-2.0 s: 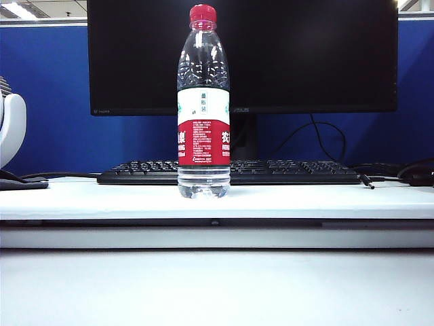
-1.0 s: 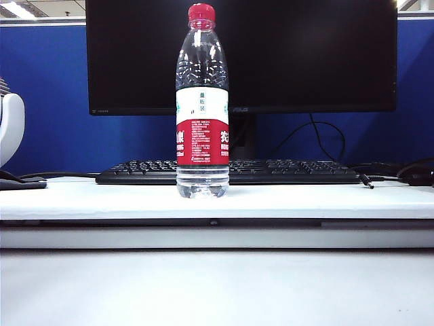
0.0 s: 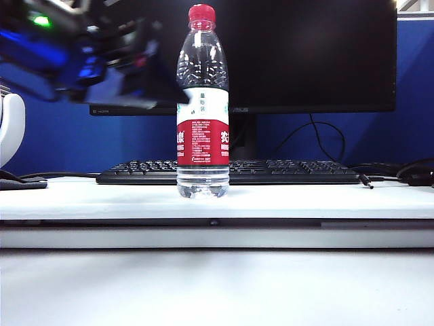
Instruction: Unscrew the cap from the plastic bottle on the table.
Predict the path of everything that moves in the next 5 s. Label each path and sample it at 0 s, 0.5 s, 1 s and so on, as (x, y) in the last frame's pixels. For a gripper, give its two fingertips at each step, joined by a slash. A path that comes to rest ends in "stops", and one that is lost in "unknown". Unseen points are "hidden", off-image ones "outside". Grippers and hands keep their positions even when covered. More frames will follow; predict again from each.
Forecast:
clear plastic bottle with red and white label: (203, 107) (203, 107) (228, 107) (248, 109) (271, 107) stops
red bottle cap: (203, 13) (203, 13) (227, 12) (247, 19) (269, 14) stops
robot's left gripper: (155, 96)/(190, 93) (177, 103)/(213, 99) (204, 122)/(238, 119) (232, 128)/(265, 125) (247, 119)/(288, 113) (259, 116)/(301, 108) (269, 132)/(309, 128) (274, 131)/(306, 128) stops
robot's right gripper: outside outside outside outside outside outside outside outside outside outside outside/(289, 2)

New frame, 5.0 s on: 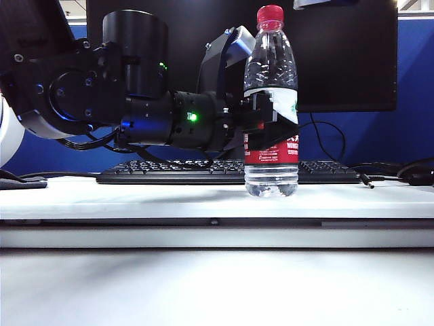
clear plastic bottle with red and white label: (271, 107) (271, 107) (270, 107) (270, 107) (275, 105) (285, 103) (279, 104) stops
red bottle cap: (270, 14) (270, 14) (269, 14) (268, 14) (270, 8) (293, 5) (280, 6) stops
robot's left gripper: (276, 131)/(303, 128) (276, 131)/(303, 128) (276, 131)/(303, 128) (277, 131)/(303, 128) (285, 128)/(311, 125) (288, 131)/(314, 128) (286, 132)/(312, 128) (285, 133)/(312, 130) (285, 133)/(312, 130) (286, 133)/(312, 130) (289, 133)/(315, 129)
robot's right gripper: outside/(289, 2) (240, 8)/(271, 17) (247, 17)/(267, 22) (243, 19)/(258, 27) outside/(249, 9) outside/(287, 12) (281, 3)/(281, 5) (299, 17)/(301, 38) outside/(324, 21) outside outside

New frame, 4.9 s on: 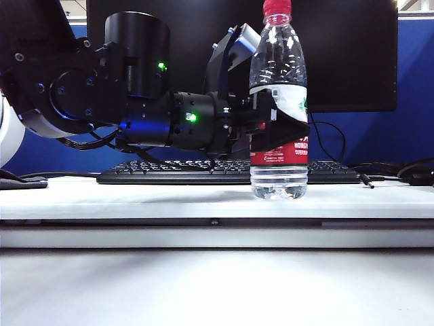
red bottle cap: (277, 7) (281, 5) (281, 5) (279, 6) (283, 4) stops
robot's right gripper: outside (260, 1)/(300, 3) (263, 3)/(286, 5) (262, 5)/(281, 9) (266, 2)/(278, 12) (279, 8)/(284, 18) (283, 8)/(285, 19) (283, 10)/(283, 23) (290, 37)/(295, 64) outside outside

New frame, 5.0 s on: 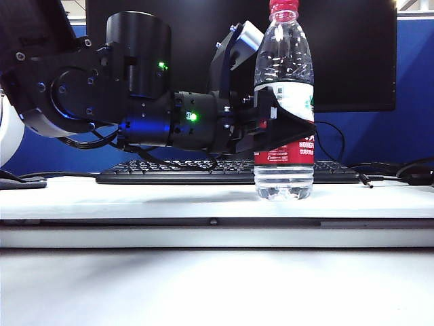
red bottle cap: (284, 3) (284, 3) (284, 3) (282, 4) (281, 5) (281, 6) (283, 6) (283, 4) (285, 1) (254, 131) (176, 227)
robot's right gripper: outside outside outside (258, 0)/(280, 5) (259, 1)/(281, 4) (261, 8)/(276, 15) (271, 6)/(285, 12) outside/(279, 8) outside/(282, 0) outside outside

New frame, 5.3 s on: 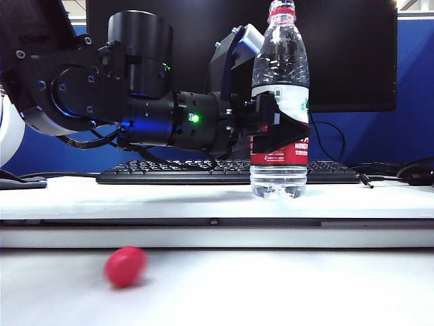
red bottle cap: (125, 267) (117, 280) (107, 286) (104, 290) (107, 292) stops
robot's left gripper: (287, 136)/(313, 134) (282, 136)/(309, 135) (274, 155)/(313, 155) (277, 132)/(318, 127) (266, 65)/(307, 47) outside outside outside outside outside outside

